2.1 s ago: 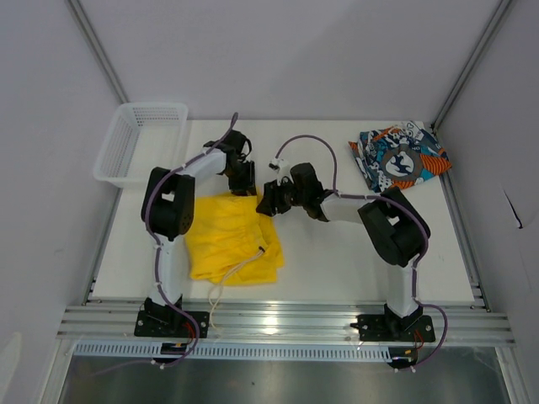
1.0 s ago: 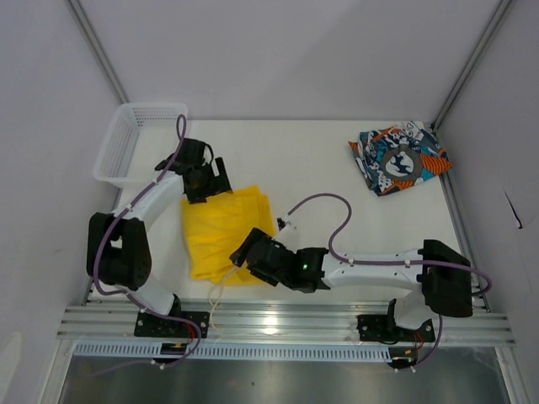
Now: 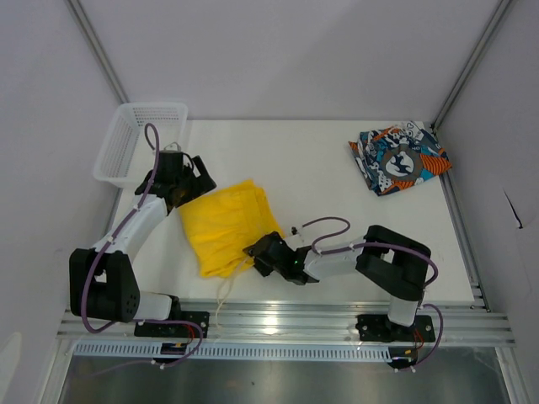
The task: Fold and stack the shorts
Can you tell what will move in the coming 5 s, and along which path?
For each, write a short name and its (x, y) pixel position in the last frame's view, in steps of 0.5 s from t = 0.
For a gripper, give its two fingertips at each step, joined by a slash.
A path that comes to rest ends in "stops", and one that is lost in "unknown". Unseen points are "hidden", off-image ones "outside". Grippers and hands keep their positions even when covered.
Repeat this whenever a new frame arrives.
yellow shorts: (231, 227) (249, 226) (249, 226) (249, 226) (252, 225) (266, 224) (289, 226) stops
robot's left gripper: (191, 197)/(214, 185) (198, 201)/(220, 190) (200, 205)/(222, 195) (198, 206)/(220, 195) (198, 207)/(220, 196) (198, 206)/(220, 195) (211, 208)/(231, 199) (239, 207)/(260, 201) (248, 208)/(267, 205) (253, 209)/(268, 207) (249, 214)/(261, 210)
robot's right gripper: (246, 249)/(252, 258) (314, 198)/(330, 209) (285, 225)/(309, 229) (272, 229)/(287, 232) (277, 234)/(277, 234) (307, 215)/(307, 215) (322, 226)/(322, 226) (320, 218)/(340, 223) (322, 225)/(342, 228) (321, 224)/(328, 224) (323, 225)/(323, 225)

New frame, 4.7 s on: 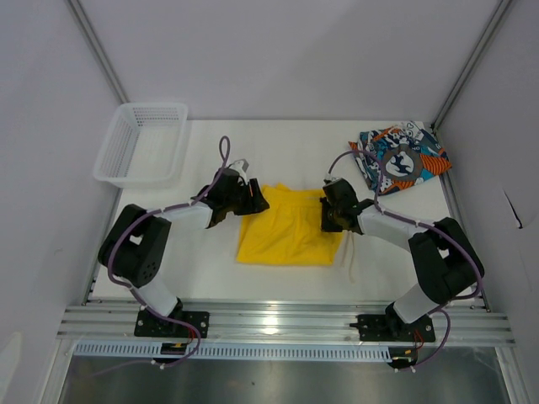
robot's left gripper: (255, 207)/(269, 206) (247, 213)/(258, 208) (249, 210)/(260, 204) (249, 208)/(263, 200) (250, 208)/(263, 200) (248, 208)/(262, 200) (240, 214)/(258, 207) (223, 213)/(246, 204) (229, 219)/(251, 210) (237, 218)/(257, 210) (242, 221)/(260, 215)
robot's right gripper: (323, 227)/(324, 227) (324, 221)/(324, 221) (324, 221)/(324, 221) (327, 219)/(327, 219) (333, 215)/(333, 215) (325, 222)/(340, 225) (327, 212)/(350, 218) (315, 216)/(335, 220) (315, 214)/(335, 218) (316, 216)/(330, 218) (316, 216)/(329, 217)

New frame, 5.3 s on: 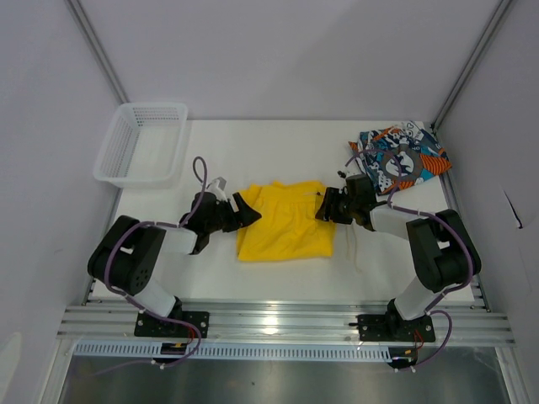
yellow shorts: (285, 221) (285, 221) (293, 217) (317, 194) (346, 171) (374, 148) (390, 144) (397, 141) (404, 141) (402, 151) (402, 151)
robot's left gripper: (244, 220)/(260, 215) (255, 219)/(258, 218) (264, 216)/(264, 216) (287, 195)/(287, 195) (318, 171)/(318, 171) (348, 155)/(348, 155) (366, 146)/(366, 146) (369, 149)/(369, 149) (370, 156)/(379, 147) (344, 164)/(361, 155) (336, 130)/(354, 123)
robot's right gripper: (316, 216)/(328, 218) (319, 220)/(323, 220) (324, 215)/(324, 215) (339, 178)/(339, 178) (367, 154)/(367, 154) (394, 128)/(394, 128) (418, 116)/(418, 116) (423, 116)/(423, 116) (428, 115)/(428, 115) (420, 125)/(436, 138) (427, 109)/(448, 121)

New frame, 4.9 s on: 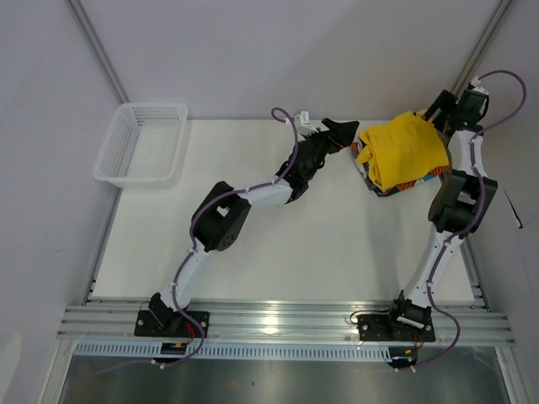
yellow shorts: (402, 151) (402, 151) (400, 153) (382, 166) (363, 176) (360, 177) (363, 176) (365, 175) stops
colorful patterned shorts: (399, 159) (399, 159) (397, 160) (380, 171) (362, 182) (358, 183) (358, 183) (360, 182) stops
robot's left gripper: (338, 130)/(356, 123) (339, 135)/(355, 128) (337, 153)/(352, 144) (313, 176)/(328, 166) (298, 178)/(312, 169) (311, 183)/(321, 174) (323, 180)/(331, 167) (323, 184)/(331, 169) (324, 176)/(331, 161) (325, 175)/(332, 160) (330, 167)/(335, 158)
robot's right gripper: (425, 115)/(445, 128) (414, 103)/(418, 105) (387, 139)/(387, 139) (373, 165)/(374, 166) (338, 169)/(347, 177) (340, 158)/(352, 165) (340, 161)/(355, 169) (319, 185)/(346, 185) (326, 205)/(352, 198) (331, 201)/(348, 196) (340, 198)/(340, 198)

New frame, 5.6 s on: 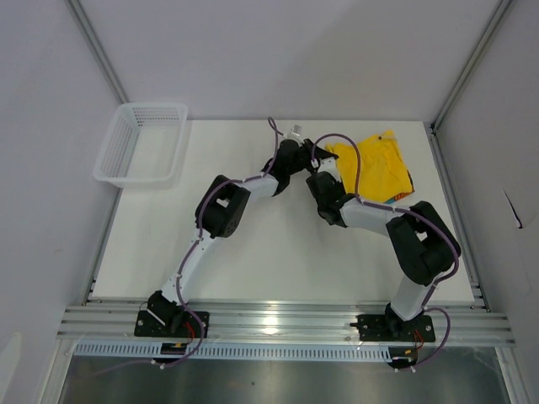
robot's left gripper: (336, 158)/(336, 156) (322, 156)/(337, 146) (314, 157)/(327, 142) (322, 173)/(333, 155) (331, 177)/(342, 160) (335, 178)/(347, 160) (338, 173)/(349, 155) (337, 161)/(347, 144) (327, 140)/(337, 124) (274, 126)/(287, 109) (245, 121)/(263, 106)
robot's right gripper: (341, 198)/(341, 198) (343, 197)/(343, 197) (343, 198)/(343, 198) (344, 199)/(344, 199) (347, 198)/(347, 198) (346, 197)/(346, 197) (345, 199)/(345, 199) (342, 199)/(342, 199) (340, 200)/(342, 200) (316, 191)/(340, 185) (313, 193)/(333, 184)

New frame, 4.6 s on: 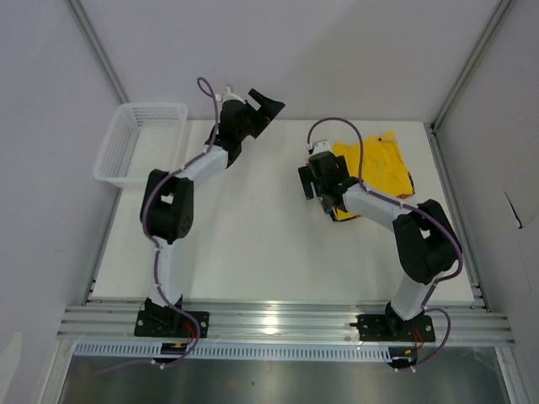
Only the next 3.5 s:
yellow shorts: (368, 173) (370, 173) (383, 169) (395, 164) stops
colorful patterned shorts: (364, 181) (366, 180) (380, 173) (393, 167) stops
robot's left gripper: (269, 121)/(283, 105) (236, 123)/(255, 109) (229, 137)/(250, 125) (223, 145)/(246, 133) (195, 170)/(219, 159) (188, 222)/(212, 214) (185, 234)/(209, 226) (185, 234)/(209, 226)
robot's right gripper: (314, 188)/(339, 180) (315, 191)/(333, 182) (349, 175)/(365, 170) (341, 167)/(365, 160) (338, 133)/(370, 133) (340, 214)/(367, 217) (337, 225)/(363, 226) (336, 224)/(362, 225)

